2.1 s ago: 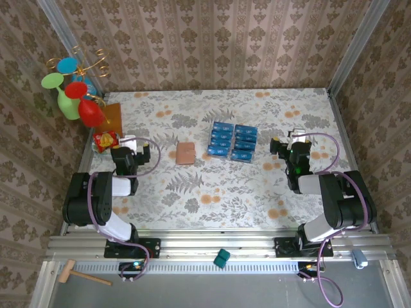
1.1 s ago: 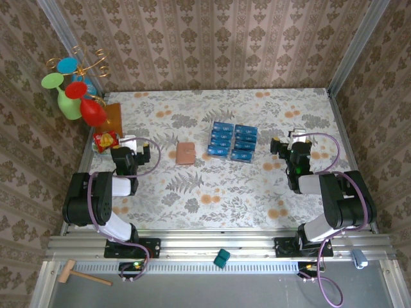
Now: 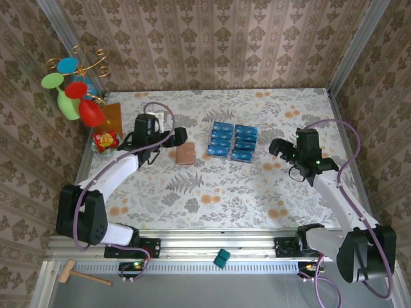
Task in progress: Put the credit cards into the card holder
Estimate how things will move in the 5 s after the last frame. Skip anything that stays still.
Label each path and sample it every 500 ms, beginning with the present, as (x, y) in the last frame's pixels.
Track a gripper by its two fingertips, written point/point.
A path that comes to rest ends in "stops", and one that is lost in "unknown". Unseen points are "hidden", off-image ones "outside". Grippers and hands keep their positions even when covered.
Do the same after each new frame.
clear stand with blue cards: (232, 142) (232, 142) (241, 143) (249, 145) (263, 147) (269, 148) stops
pink leather card holder: (186, 153) (186, 153) (186, 153) (186, 153) (186, 153) (186, 153) (186, 153) (186, 154) (188, 156) (198, 163) (202, 165)
robot's left gripper: (164, 134)/(183, 132) (196, 136)/(214, 135) (210, 134)/(227, 135) (225, 135)/(243, 137) (245, 136)/(263, 138) (233, 130)/(251, 132) (176, 130)/(197, 128) (168, 145)/(187, 142) (181, 147)/(200, 146) (193, 159)/(212, 160) (192, 162)/(212, 163)
robot's right gripper: (275, 145)/(295, 154) (266, 153)/(287, 162) (263, 151)/(283, 160) (273, 146)/(292, 158) (275, 148)/(294, 160) (277, 149)/(296, 161) (274, 150)/(292, 159) (243, 162)/(262, 167) (245, 159)/(265, 164) stops

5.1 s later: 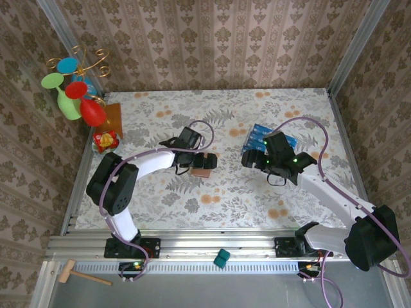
pink leather card holder: (202, 166) (207, 166) (209, 166) (209, 166) (209, 166) (208, 166) (207, 165) (208, 162) (206, 156) (202, 148) (200, 142)
robot's left gripper: (194, 163)/(213, 163) (200, 164)/(219, 165) (183, 155)/(202, 152) (169, 157)/(186, 149) (172, 158)/(189, 150) (174, 158)/(190, 150) (175, 159)/(192, 151) (178, 150)/(194, 143) (186, 148)/(199, 139) (194, 138)/(202, 127) (199, 134)/(202, 126)
robot's right gripper: (246, 159)/(266, 164) (246, 159)/(266, 164) (237, 167)/(253, 170) (217, 172)/(227, 175) (213, 171)/(222, 174) (212, 172)/(217, 175) (213, 174)/(214, 174) (212, 167)/(212, 167) (209, 158)/(209, 158) (205, 151)/(205, 151) (204, 147)/(204, 148)

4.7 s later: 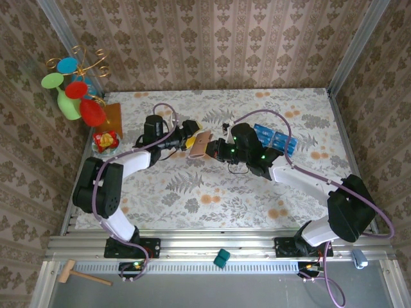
pink leather card holder: (200, 144) (200, 141) (201, 142) (202, 143) (198, 150) (197, 158) stops
robot's left gripper: (196, 138)/(202, 127) (200, 131)/(201, 124) (200, 130)/(201, 125) (200, 129)/(200, 127) (197, 134)/(198, 134) (197, 142)/(198, 142) (195, 140)/(196, 140) (196, 140)/(197, 140) stops
robot's right gripper: (205, 149)/(205, 149) (205, 147)/(205, 147) (207, 149)/(208, 149) (208, 149)/(209, 150) (214, 146)/(228, 152) (200, 150)/(217, 152) (195, 152)/(212, 154) (216, 165)/(231, 168) (213, 155)/(226, 159) (209, 158)/(216, 160) (208, 159)/(213, 161)

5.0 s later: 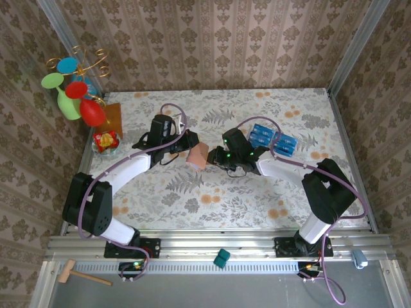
pink leather card holder: (198, 156) (194, 160) (189, 163) (190, 168) (192, 170) (194, 171) (199, 173) (202, 172) stops
robot's left gripper: (198, 139)/(199, 138) (197, 139)/(200, 138) (191, 147)/(197, 144) (183, 146)/(190, 143) (179, 159)/(188, 158) (182, 169)/(190, 169) (182, 169)/(191, 170) (190, 167)/(191, 167) (190, 166)/(191, 166) (189, 165)/(192, 165) (186, 160)/(191, 159)
robot's right gripper: (208, 159)/(213, 161) (211, 162)/(212, 162) (202, 152)/(202, 152) (199, 160)/(199, 160) (207, 167)/(207, 167) (219, 170)/(219, 170) (227, 178)/(228, 179) (223, 176)/(232, 179) (223, 163)/(234, 166) (209, 177)/(215, 178) (209, 176)/(215, 177)

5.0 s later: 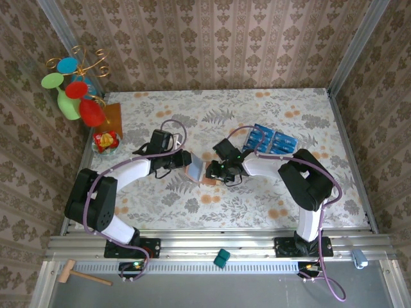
robot's left gripper: (186, 160)/(191, 159) (190, 158)/(191, 158) (189, 158)/(192, 157) (191, 158)/(191, 158) (198, 159)/(199, 159) (193, 160)/(193, 160) (189, 162)/(190, 162) (177, 168)/(185, 167) (170, 173)/(179, 173) (168, 165)/(182, 165) (177, 160)/(188, 161)
robot's right gripper: (209, 176)/(215, 177) (209, 176)/(215, 177) (209, 176)/(215, 177) (209, 175)/(215, 177) (205, 171)/(211, 173) (223, 167)/(231, 169) (215, 167)/(223, 168) (206, 172)/(212, 174) (206, 172)/(213, 174) (203, 158)/(209, 159) (205, 162)/(211, 163)

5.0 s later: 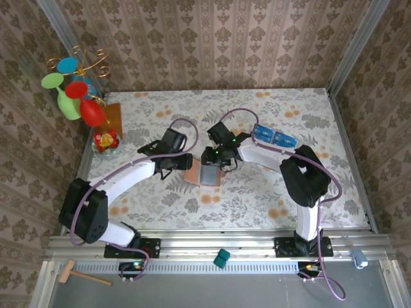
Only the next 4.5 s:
robot's left gripper: (177, 160)/(188, 161) (180, 169)/(185, 170) (180, 172)/(185, 173) (180, 173)/(186, 174) (177, 172)/(187, 174) (181, 165)/(192, 167) (191, 170)/(201, 173) (191, 172)/(200, 176) (193, 171)/(201, 174) (187, 173)/(199, 178)

